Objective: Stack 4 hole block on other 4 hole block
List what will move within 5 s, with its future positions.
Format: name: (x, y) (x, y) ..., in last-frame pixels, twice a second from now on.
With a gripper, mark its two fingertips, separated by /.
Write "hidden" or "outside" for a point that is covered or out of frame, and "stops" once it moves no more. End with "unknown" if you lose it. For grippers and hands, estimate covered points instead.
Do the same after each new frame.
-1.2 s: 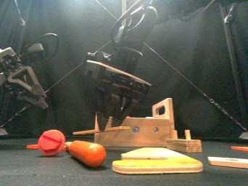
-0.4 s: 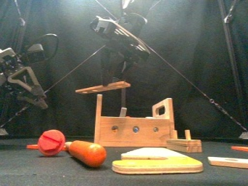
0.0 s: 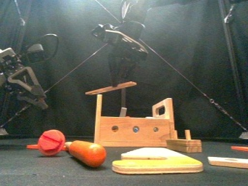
wooden 4-hole block: (111, 88) (125, 82) (142, 79) (184, 86) (227, 92) (242, 134) (245, 150) (246, 155) stops
right gripper: (115, 87)/(122, 84) (128, 80)/(134, 79) (150, 75)/(154, 75) outside outside outside outside outside outside outside outside

